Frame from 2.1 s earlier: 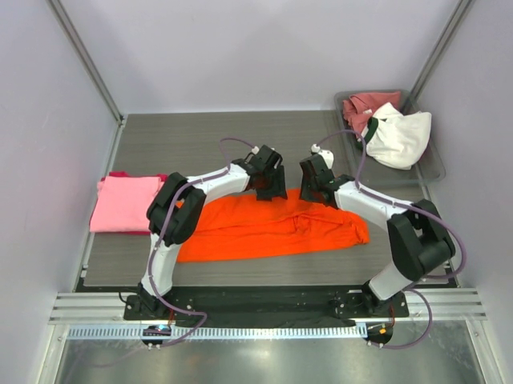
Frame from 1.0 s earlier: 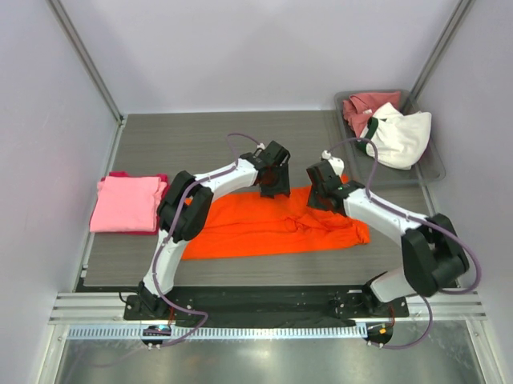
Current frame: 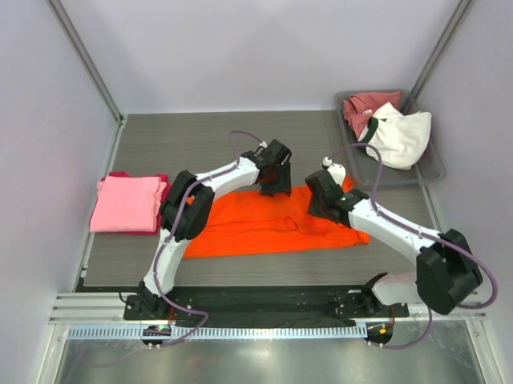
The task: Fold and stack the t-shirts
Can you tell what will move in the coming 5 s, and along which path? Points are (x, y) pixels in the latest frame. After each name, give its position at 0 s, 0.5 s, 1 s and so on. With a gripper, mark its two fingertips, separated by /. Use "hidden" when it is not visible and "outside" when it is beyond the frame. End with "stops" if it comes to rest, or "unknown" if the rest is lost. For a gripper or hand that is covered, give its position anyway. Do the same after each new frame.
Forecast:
orange t-shirt: (272, 220) (272, 220) (271, 220) (270, 219) (265, 215) (252, 201) (239, 183) stops
robot's left gripper: (274, 196)/(289, 194) (274, 195)/(289, 194) (273, 194)/(291, 193) (240, 189)/(267, 187) (191, 197)/(216, 187) (183, 219)/(207, 207) (186, 217)/(210, 207) (201, 220)/(227, 217) (222, 223)/(241, 229) (220, 233)/(231, 237) (230, 235)/(230, 235)
robot's right gripper: (312, 209)/(318, 210) (331, 217)/(336, 219) (342, 218)/(356, 227) (337, 227)/(357, 243) (329, 221)/(347, 235) (294, 166)/(310, 175) (282, 150)/(303, 157) (297, 167)/(322, 174) (305, 189)/(329, 196) stops

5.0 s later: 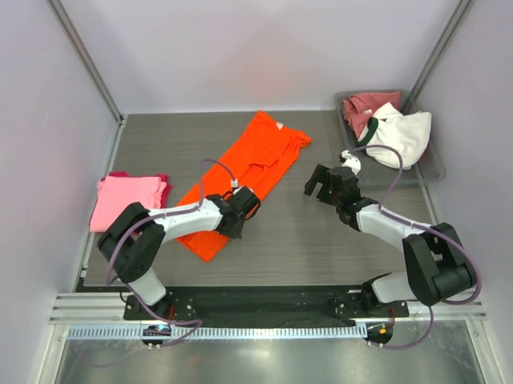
orange t-shirt: (240, 184) (261, 190) (261, 190) (261, 190) (261, 190) (261, 190) (261, 191) (262, 192) (264, 186) (267, 176) (268, 165)
robot's left gripper: (231, 235)/(232, 235) (286, 232)/(300, 235) (245, 217)/(270, 218) (212, 239)/(229, 233) (214, 250)/(225, 245) (214, 251)/(226, 245) (217, 251)/(225, 247) (220, 253)/(224, 251) (225, 254)/(225, 254) (236, 207)/(236, 207) (243, 166)/(243, 166)
robot's right gripper: (307, 185)/(330, 193) (329, 183)/(354, 194) (320, 213)/(342, 223) (287, 239)/(302, 245) (276, 255)/(287, 259) (280, 260)/(281, 260) (283, 261)/(283, 261) (285, 261)/(285, 261) (288, 259)/(288, 259) (298, 213)/(298, 213) (299, 178)/(300, 178)

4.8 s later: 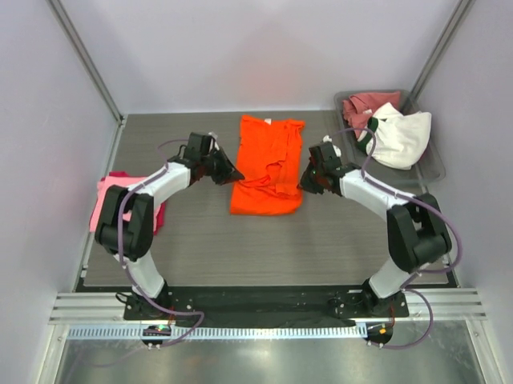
robot's left gripper: (243, 177)/(243, 177) (242, 158)/(242, 158) (235, 162)/(247, 151) (206, 171)/(227, 157) (197, 198)/(217, 185) (201, 192)/(221, 181) (203, 192)/(222, 182) (210, 195)/(227, 187) (217, 201)/(234, 193) (219, 203)/(237, 196) (225, 202)/(237, 197)
robot's right gripper: (300, 187)/(300, 187) (295, 167)/(295, 167) (289, 155)/(304, 163) (300, 161)/(317, 170) (301, 185)/(323, 193) (301, 187)/(315, 192) (300, 190)/(312, 194) (297, 193)/(306, 197) (292, 194)/(301, 197) (296, 199)/(296, 199) (296, 199)/(296, 199)

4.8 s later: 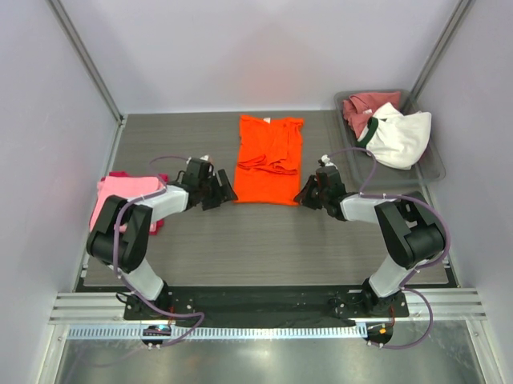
orange t-shirt: (269, 161) (269, 161) (269, 160) (266, 175) (266, 194) (267, 191) (266, 187) (267, 182) (265, 176) stops
robot's left gripper: (221, 204)/(237, 198) (233, 200)/(238, 198) (238, 199)/(238, 199) (231, 188)/(231, 188) (233, 230)/(233, 230) (234, 213)/(234, 213) (231, 183)/(231, 183) (230, 162)/(230, 162) (211, 162)/(229, 148) (178, 179)/(204, 172) (166, 192)/(180, 193)
robot's right gripper: (296, 199)/(296, 199) (296, 199)/(296, 200) (296, 197)/(297, 198) (303, 190)/(303, 190) (310, 222)/(310, 222) (310, 204)/(310, 204) (303, 176)/(304, 176) (296, 153)/(296, 153) (287, 145)/(307, 153) (297, 171)/(319, 176) (302, 181)/(322, 185)

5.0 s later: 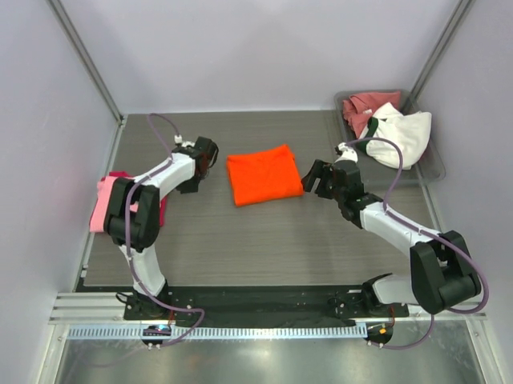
orange t-shirt: (265, 176) (265, 176) (265, 176) (265, 176) (265, 176) (265, 176) (265, 176) (265, 176) (265, 174) (263, 176) (252, 179)
folded light pink t-shirt: (127, 204) (127, 204) (127, 204) (150, 197) (157, 194) stops
folded crimson t-shirt: (133, 203) (133, 203) (133, 203) (154, 198) (161, 195) stops
robot's left gripper: (167, 191)/(181, 191) (156, 200)/(167, 201) (161, 206)/(162, 206) (184, 193)/(184, 193) (189, 181)/(209, 180) (197, 178)/(223, 173) (219, 183)/(239, 177) (228, 178)/(243, 171) (230, 171)/(243, 164) (235, 164)/(235, 164) (229, 165)/(229, 165)
robot's right gripper: (303, 180)/(323, 185) (301, 183)/(320, 187) (301, 185)/(321, 189) (303, 185)/(323, 189) (303, 183)/(326, 189) (297, 174)/(317, 181) (285, 163)/(303, 169) (284, 156)/(298, 161) (284, 155)/(296, 159) (288, 157)/(288, 157) (283, 159)/(284, 159)

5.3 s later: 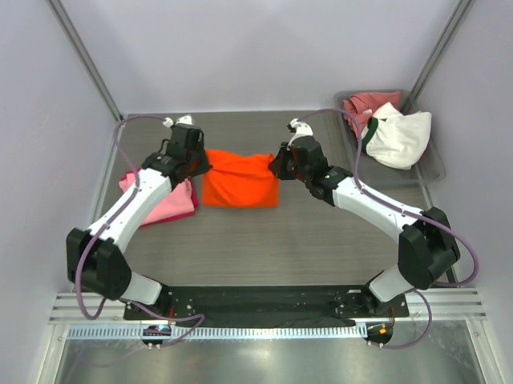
orange t-shirt: (240, 180) (185, 201) (159, 205) (156, 199) (157, 194) stops
robot's left gripper: (206, 165)/(207, 165) (140, 191)/(140, 191) (115, 200)/(115, 200) (113, 193)/(113, 193) (107, 189)/(126, 171) (124, 151)/(150, 132) (207, 174)/(233, 167) (215, 201)/(240, 201) (215, 196)/(240, 198) stops
robot's right gripper: (271, 166)/(272, 166) (216, 178)/(216, 178) (186, 183)/(186, 182) (179, 173)/(180, 173) (177, 166)/(197, 164) (232, 152)/(255, 149) (306, 173)/(330, 176) (309, 188)/(335, 192) stops

